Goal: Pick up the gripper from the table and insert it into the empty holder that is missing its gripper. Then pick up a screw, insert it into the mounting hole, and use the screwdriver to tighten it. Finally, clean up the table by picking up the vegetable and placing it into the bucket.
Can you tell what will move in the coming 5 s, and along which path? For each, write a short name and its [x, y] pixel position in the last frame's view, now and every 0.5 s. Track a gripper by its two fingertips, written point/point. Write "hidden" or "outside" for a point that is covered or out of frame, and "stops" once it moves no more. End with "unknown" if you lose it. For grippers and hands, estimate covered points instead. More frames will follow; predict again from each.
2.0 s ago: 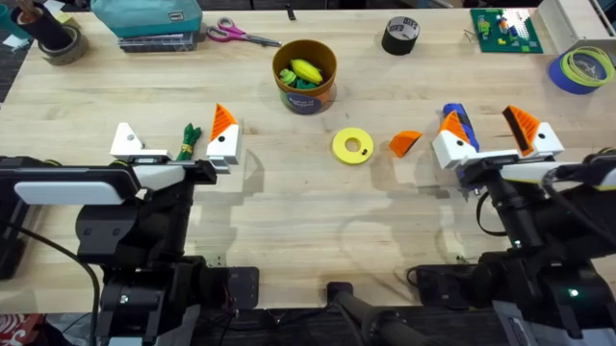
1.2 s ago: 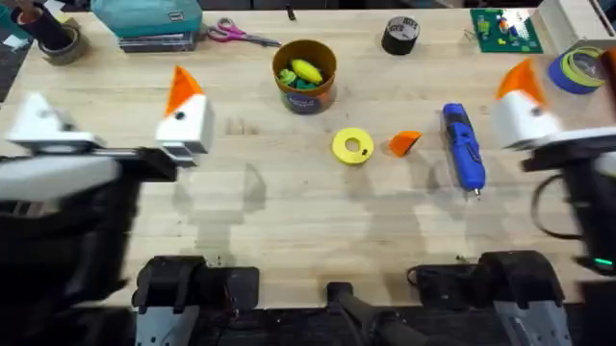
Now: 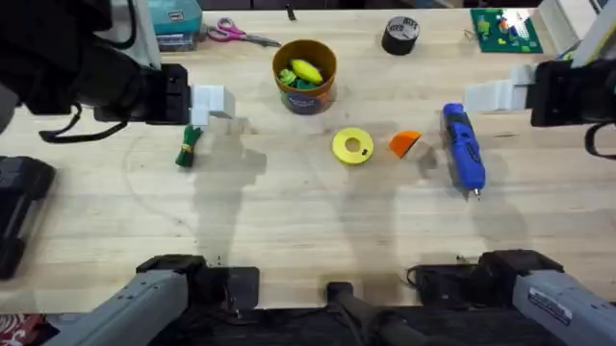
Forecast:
green toy vegetable bundle: [189, 145] [189, 145] [189, 145] [182, 144] [176, 144] stops
left gripper: [130, 104]/[214, 112] [115, 113]/[195, 125] [120, 123]/[190, 140] [135, 126]/[182, 143] [150, 129]/[175, 146] [141, 115]/[160, 130] [115, 88]/[138, 100] [88, 66]/[128, 77] [59, 60]/[152, 71] [40, 42]/[149, 47] [54, 22]/[173, 20]

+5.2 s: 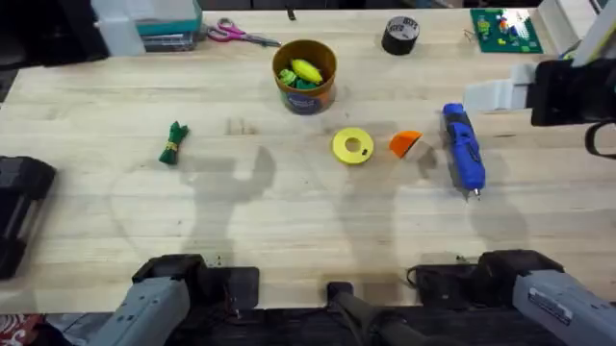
left gripper: [63, 14]/[185, 9] [78, 53]/[193, 44] [93, 92]/[201, 79] [99, 106]/[203, 86] [113, 109]/[212, 89] [136, 114]/[229, 102] [197, 113]/[282, 144] [243, 134]/[309, 195] [263, 147]/[319, 221] [267, 149]/[320, 226] [263, 146]/[319, 220]

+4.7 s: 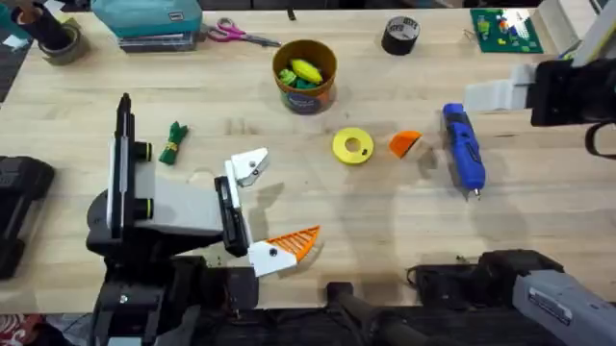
left gripper: [267, 149]/[320, 226] [261, 145]/[319, 215] [255, 140]/[318, 205] stops
right gripper: [482, 105]/[571, 103] [482, 105]/[571, 103] [482, 105]/[571, 103] [480, 105]/[568, 101] [471, 105]/[557, 93] [462, 106]/[546, 85] [430, 117]/[501, 82] [422, 122]/[489, 83] [406, 143]/[464, 106] [399, 151]/[450, 115] [399, 153]/[435, 126]

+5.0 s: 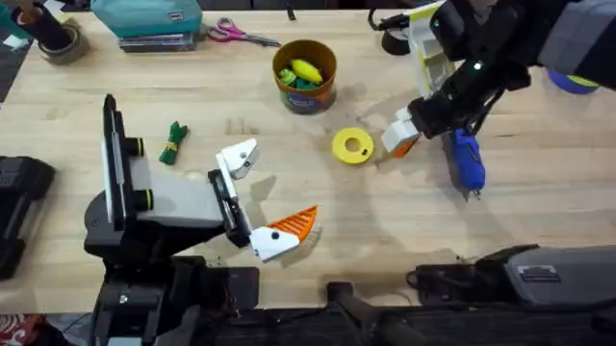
orange gripper fingertip piece: [404, 143] [404, 143] [404, 142] [413, 108] [421, 53] [409, 2] hidden [311, 9] [316, 11] [335, 66] [314, 97]
right gripper: [399, 153]/[435, 126] [404, 147]/[421, 133] [406, 143]/[415, 136] [418, 111]/[426, 104] [431, 62]/[433, 51] [422, 10]/[423, 1] outside [337, 26]/[329, 8] [342, 27]/[334, 10] [354, 84]/[350, 65] [333, 109]/[327, 94]

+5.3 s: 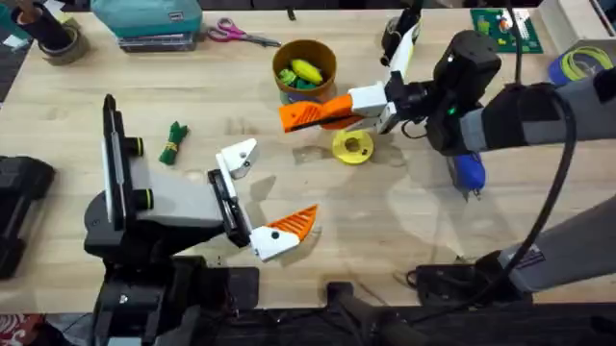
orange gripper fingertip piece: [301, 115] [296, 137] [289, 152] [285, 159] [282, 166] [274, 167] [271, 169] [273, 170] [272, 166] stops
right gripper: [320, 125]/[314, 111] [316, 145]/[309, 131] [311, 158]/[304, 145] [308, 165]/[300, 152] [305, 172]/[298, 158] [298, 174]/[291, 161] [295, 176]/[287, 162] [296, 177]/[290, 164] [296, 174]/[288, 160] stops

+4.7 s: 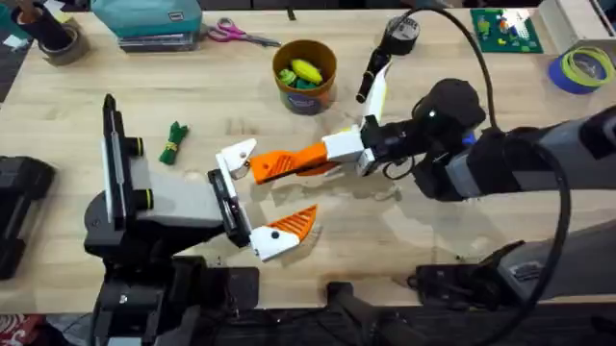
orange gripper fingertip piece: [272, 165] [272, 164] [269, 166] [269, 163] [268, 163] [264, 161] [260, 158] [255, 156] [252, 156] stops
right gripper: [295, 174]/[288, 160] [295, 173]/[288, 159] [293, 174]/[286, 160] [291, 172]/[285, 158] [290, 173]/[283, 158] [286, 169]/[280, 154] [283, 165]/[276, 151] [277, 163]/[269, 149] [273, 162]/[265, 147] stops

